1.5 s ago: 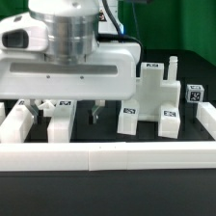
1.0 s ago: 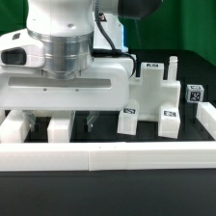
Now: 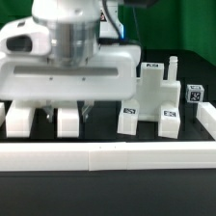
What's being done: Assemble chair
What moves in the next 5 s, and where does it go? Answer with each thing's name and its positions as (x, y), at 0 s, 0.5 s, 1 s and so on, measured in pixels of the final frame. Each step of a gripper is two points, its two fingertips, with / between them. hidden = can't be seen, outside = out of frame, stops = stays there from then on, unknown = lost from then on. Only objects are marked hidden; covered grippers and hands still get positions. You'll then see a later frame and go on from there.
white chair backrest: (47, 105) (54, 83) (62, 61) (75, 42) (111, 37) (133, 38) (139, 41) (142, 43) (147, 44) (151, 45) (158, 46)
gripper: (58, 119)/(76, 118) (64, 70)/(84, 70) (62, 74)/(81, 74) (91, 50)/(109, 50) (130, 44)/(149, 45) (144, 44)/(163, 44) (150, 50)/(169, 51) (165, 56)/(183, 56) (166, 56)/(184, 56) (164, 55)/(181, 55) (167, 55)/(185, 55)

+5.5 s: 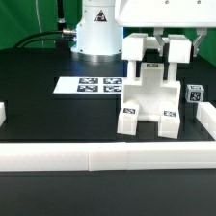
white chair backrest: (157, 46) (155, 45) (154, 45) (155, 45) (154, 50) (151, 59) (148, 67) (147, 72) stops
white chair seat with legs: (150, 100) (150, 100) (150, 100) (150, 100) (149, 100) (147, 101) (146, 101) (144, 102) stops
gripper: (169, 55)/(187, 56) (167, 55)/(185, 55) (167, 55)/(185, 55) (167, 55)/(185, 55) (166, 60)/(185, 60) (165, 63)/(183, 63) (162, 78)/(180, 78) (159, 87)/(178, 88) (159, 87)/(177, 88) (148, 87)/(186, 89) (147, 71)/(190, 72)

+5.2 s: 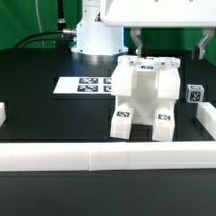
white chair seat with legs: (144, 103) (144, 103) (144, 103) (144, 103) (144, 103) (144, 103) (144, 103) (144, 103) (144, 103) (144, 104) (141, 108)
gripper: (147, 60)/(191, 61) (154, 34)/(197, 33) (153, 39)/(193, 38) (151, 39)/(190, 38) (122, 42)/(158, 39) (118, 45)/(153, 42) (92, 55)/(124, 50) (89, 58)/(119, 53) (92, 60)/(121, 56) (116, 62)/(146, 58) (120, 69)/(152, 65)

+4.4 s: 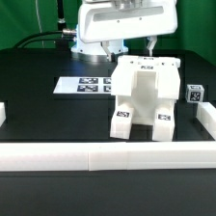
white chair backrest: (146, 73) (146, 76) (145, 79) (137, 81) (139, 82) (142, 82) (148, 83) (150, 84) (146, 84) stops
white chair seat with legs: (144, 103) (141, 107) (139, 111) (124, 113) (125, 113) (126, 113) (131, 113) (131, 113) (127, 114) stops
gripper: (113, 61)/(143, 57) (120, 68)/(152, 64) (119, 70)/(151, 65) (129, 72)/(162, 67) (136, 77)/(168, 71) (135, 77)/(166, 71) (144, 79)/(175, 71) (156, 82)/(186, 74) (150, 78)/(181, 70) (146, 65)/(178, 59) (171, 72)/(202, 68)

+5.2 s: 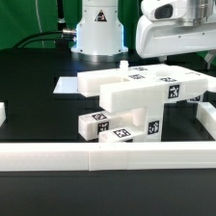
white cube nut with tags: (195, 94) (195, 94) (195, 94) (195, 94) (196, 94) (196, 94) (196, 94) (198, 94) (200, 92) (199, 74) (193, 45)
gripper: (171, 73)/(202, 69) (175, 74)/(206, 71) (188, 80)/outside (190, 84)/outside (193, 86)/outside (191, 81)/outside (187, 89)/outside (184, 94)/(214, 92) (193, 94)/(206, 93) (193, 70)/(207, 69) (187, 47)/(202, 45)

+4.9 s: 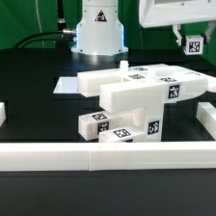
white cube nut with tags: (193, 45) (189, 44) (185, 43) (173, 42) (175, 43) (162, 48) (158, 53) (153, 58) (147, 61) (147, 61) (154, 66)
gripper: (186, 46)/(201, 44) (180, 45)/(195, 42) (176, 44)/(193, 41) (158, 44)/(175, 40) (164, 44)/(181, 40) (142, 51)/(156, 47) (142, 58)/(155, 54) (143, 61)/(156, 57) (136, 63)/(149, 58) (138, 63)/(151, 59) (144, 68)/(156, 63)

